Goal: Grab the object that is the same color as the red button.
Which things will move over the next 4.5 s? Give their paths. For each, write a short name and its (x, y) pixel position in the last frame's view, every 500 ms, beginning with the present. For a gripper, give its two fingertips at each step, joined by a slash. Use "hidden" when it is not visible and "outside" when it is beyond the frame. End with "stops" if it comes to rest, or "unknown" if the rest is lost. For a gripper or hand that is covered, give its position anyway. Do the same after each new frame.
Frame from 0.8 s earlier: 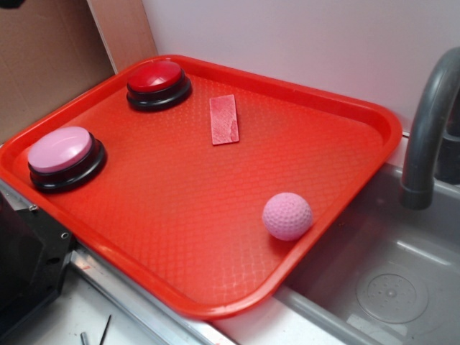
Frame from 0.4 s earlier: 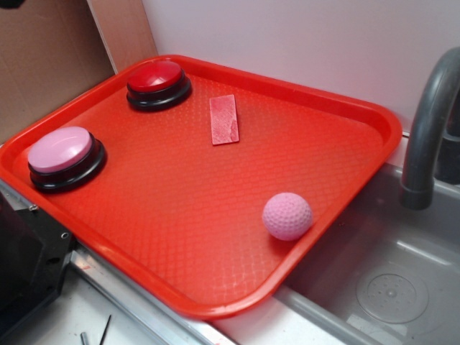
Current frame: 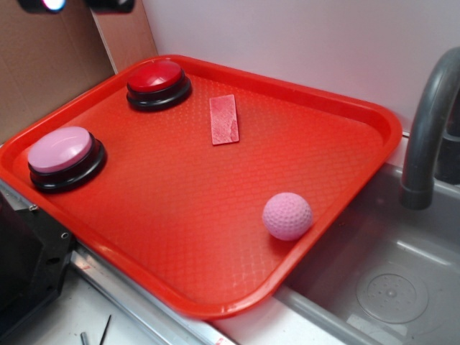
red triangular block: (224, 119) (224, 119) (224, 119) (224, 119) (224, 119) (225, 118) (223, 117) (209, 69) (157, 4) (114, 9)
robot's right gripper: (68, 12)/(123, 9) (87, 12)/(147, 3) (155, 56)/(212, 49) (205, 98)/(258, 91) (205, 123)/(254, 118) (217, 120)/(265, 118) (220, 120)/(258, 120) (238, 61)/(276, 63) outside (137, 19)/(179, 11)

